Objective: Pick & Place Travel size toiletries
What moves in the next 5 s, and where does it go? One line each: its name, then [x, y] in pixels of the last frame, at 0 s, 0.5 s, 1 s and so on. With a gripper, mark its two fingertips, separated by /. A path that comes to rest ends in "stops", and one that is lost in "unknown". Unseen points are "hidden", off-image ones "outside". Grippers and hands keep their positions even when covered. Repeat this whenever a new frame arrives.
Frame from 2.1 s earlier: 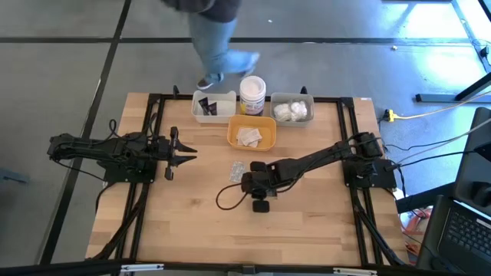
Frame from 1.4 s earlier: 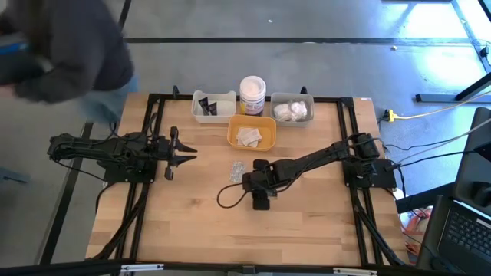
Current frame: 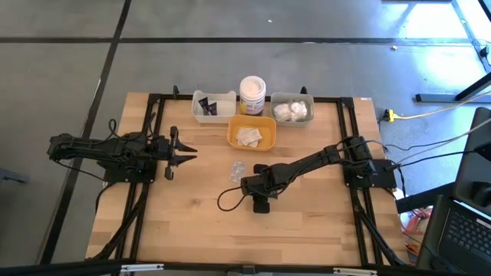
dark blue toiletry tube: hidden hidden hidden hidden hidden hidden [253, 183] [257, 190] [263, 200] [270, 211] [267, 222]
robot's left gripper: [198, 152]/[198, 156] [198, 152]/[198, 156] [198, 153]/[198, 157] [203, 156]/[203, 160] [204, 157]/[204, 162] [218, 153]/[217, 158] [236, 160]/[235, 165] [246, 170]/[244, 175] [256, 192]/[252, 197] [259, 200]/[256, 205] [257, 208]/[253, 213]
robot's right gripper: [255, 197]/[255, 190] [256, 197]/[256, 191] [257, 199]/[257, 192] [254, 200]/[253, 193] [249, 197]/[248, 190] [249, 189]/[247, 180] [248, 186]/[245, 177] [259, 202]/[254, 192] [273, 220]/[265, 212] [274, 222]/[266, 214] [268, 216]/[265, 212]

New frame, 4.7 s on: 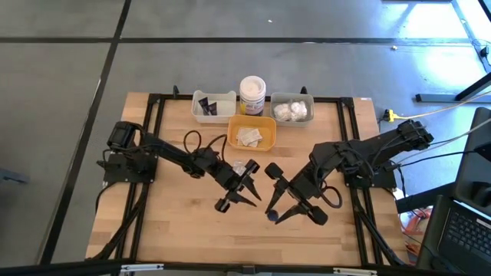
dark blue toiletry tube: [272, 215] [264, 227] stops
robot's left gripper: [260, 201]/[256, 206] [247, 215]/[242, 218] [246, 215]/[243, 219] [243, 210]/[242, 215] [249, 212]/[248, 224] [260, 221]/[261, 233] [254, 210]/[256, 222] [247, 198]/[251, 209] [241, 191]/[245, 202] [229, 187]/[235, 198] [229, 196]/[234, 207]
robot's right gripper: [275, 223]/[266, 213] [268, 213]/[268, 212] [280, 204]/[280, 204] [293, 207]/[293, 206] [290, 201]/[289, 196] [288, 210]/[286, 202] [280, 234]/[272, 220] [275, 229]/[268, 216] [273, 229]/[268, 218] [271, 227]/[268, 220] [269, 225]/[267, 219]

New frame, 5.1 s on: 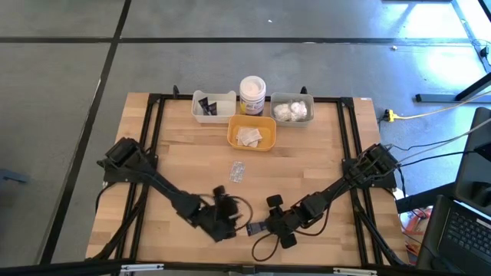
dark blue toiletry tube: [260, 227] [259, 226] [258, 219] [257, 200] [257, 170] [255, 156] [253, 153] [252, 151] [251, 149] [250, 146] [252, 143]
robot's left gripper: [238, 201]/[241, 213] [245, 186]/[246, 195] [230, 183]/[230, 189] [228, 187]/[228, 192] [228, 174]/[228, 179] [235, 153]/[236, 158] [237, 147]/[238, 152] [238, 149]/[238, 154] [237, 146]/[238, 151] [238, 142]/[239, 147] [239, 141]/[240, 146]
robot's right gripper: [269, 225]/[267, 219] [269, 225]/[268, 219] [266, 220]/[265, 213] [266, 207]/[266, 200] [267, 176]/[269, 169] [266, 157]/[270, 151] [262, 155]/[266, 148] [259, 153]/[263, 146] [259, 153]/[262, 146] [257, 149]/[261, 142] [259, 146]/[263, 140]

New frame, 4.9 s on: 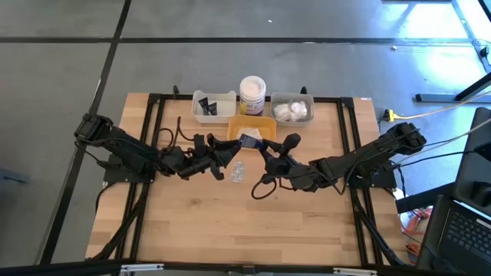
dark blue toiletry tube: [252, 143] [251, 143] [251, 143] [251, 141] [245, 130] [240, 116] [228, 105] hidden hidden hidden hidden
robot's left gripper: [239, 141]/[240, 146] [240, 143]/[241, 146] [240, 144]/[240, 144] [239, 143]/[239, 143] [236, 132]/[236, 132] [235, 118]/[235, 118] [227, 103]/[227, 103] [224, 100]/[224, 100] [224, 102]/[224, 102] [223, 105]/[223, 105] [224, 108]/[224, 108]
robot's right gripper: [259, 146]/[263, 140] [259, 147]/[262, 140] [259, 147]/[262, 140] [257, 165]/[264, 150] [280, 182]/[282, 173] [293, 176]/[293, 175] [295, 169]/[295, 169] [294, 164]/[294, 163] stops

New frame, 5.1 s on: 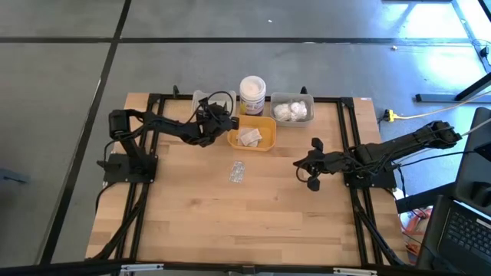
robot's left gripper: [224, 109]/[224, 109] [223, 109]/[223, 109] [222, 109]/[224, 110] [223, 106]/[227, 107] [229, 105]/[233, 107] [240, 147]/[242, 151] [239, 166]/[240, 170] [247, 161]/[247, 166] [246, 164]/[245, 171] [246, 162]/[244, 169] [245, 162]/[244, 167]

